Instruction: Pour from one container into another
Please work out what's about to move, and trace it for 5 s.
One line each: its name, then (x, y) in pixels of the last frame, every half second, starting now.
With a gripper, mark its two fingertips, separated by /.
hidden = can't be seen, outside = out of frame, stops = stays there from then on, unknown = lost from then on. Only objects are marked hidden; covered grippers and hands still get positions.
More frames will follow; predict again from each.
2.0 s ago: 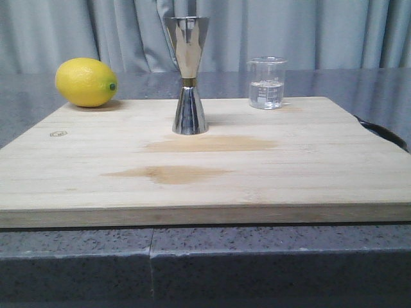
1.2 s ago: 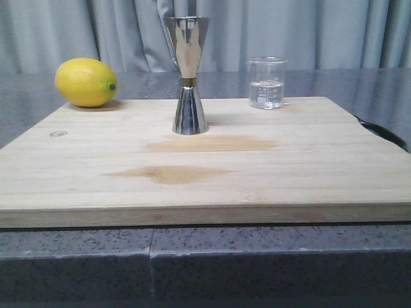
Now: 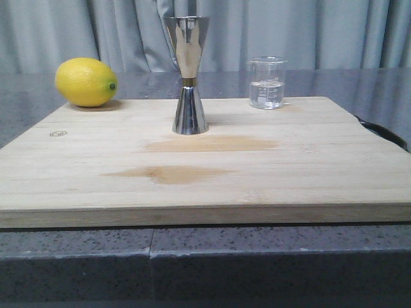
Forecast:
robot's left gripper: outside outside outside outside outside (29, 13)/(49, 15) (83, 64)/(93, 65) (130, 72)/(135, 73) (170, 65)/(180, 64) (212, 66)/(224, 67) (215, 66)/(221, 66)

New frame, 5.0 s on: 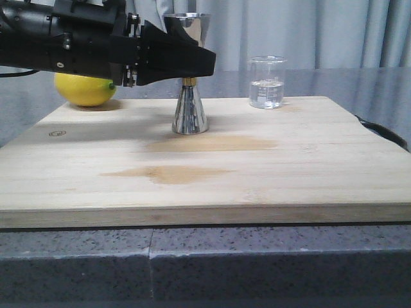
steel double-cone jigger: (189, 74) (184, 63) (171, 33) (159, 25) (156, 25) stops
small clear glass beaker: (267, 83) (267, 83) (267, 83) (267, 83) (267, 83) (267, 83) (267, 83) (267, 83) (275, 67) (287, 43) hidden
robot's left gripper: (215, 66)/(221, 66) (214, 52)/(220, 52) (201, 8)/(207, 5) (181, 10)/(187, 6) stops
robot's right gripper: outside outside outside outside (270, 44)/(314, 35) (245, 65)/(284, 57) (242, 82)/(278, 74) (246, 87)/(272, 81) (254, 82)/(279, 77) (279, 16)/(309, 10) outside

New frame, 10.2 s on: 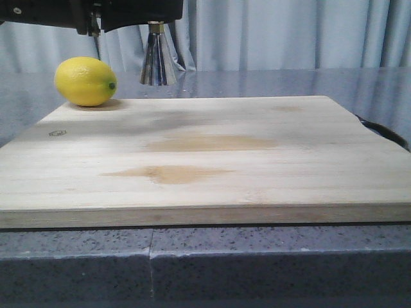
small clear glass beaker: hidden hidden hidden hidden hidden (332, 8) (321, 44) (311, 80) (306, 88) stops
robot's right gripper: outside outside outside outside outside (334, 0)/outside (317, 62)/(346, 57) (294, 85)/(321, 79) (288, 91)/(314, 84) (286, 98)/(327, 86) (360, 106)/outside

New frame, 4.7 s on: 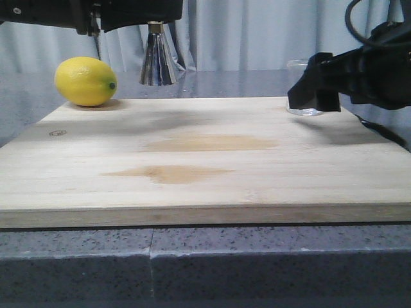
steel double-cone jigger: (156, 26) (156, 26) (156, 26) (159, 31) (175, 56) (178, 65) (176, 73) (175, 78) stops
robot's left gripper: (181, 11)/(187, 7) (181, 11)/(187, 7) (181, 11)/(187, 7) (181, 11)/(187, 7) (202, 48)/(207, 46) (202, 57)/(207, 57) (202, 65)/(206, 67) (201, 69)/(204, 72) (200, 73)/(203, 76) (177, 89)/(185, 98) outside/(55, 3)
robot's right gripper: (302, 99)/(348, 90) outside outside outside outside outside outside outside outside outside outside

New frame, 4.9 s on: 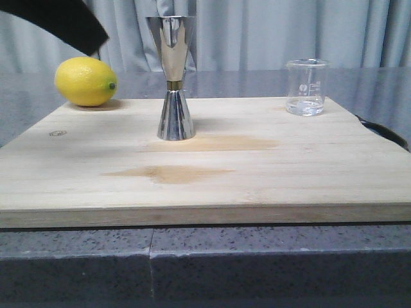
robot's left gripper: (93, 27)/(99, 32) outside stops

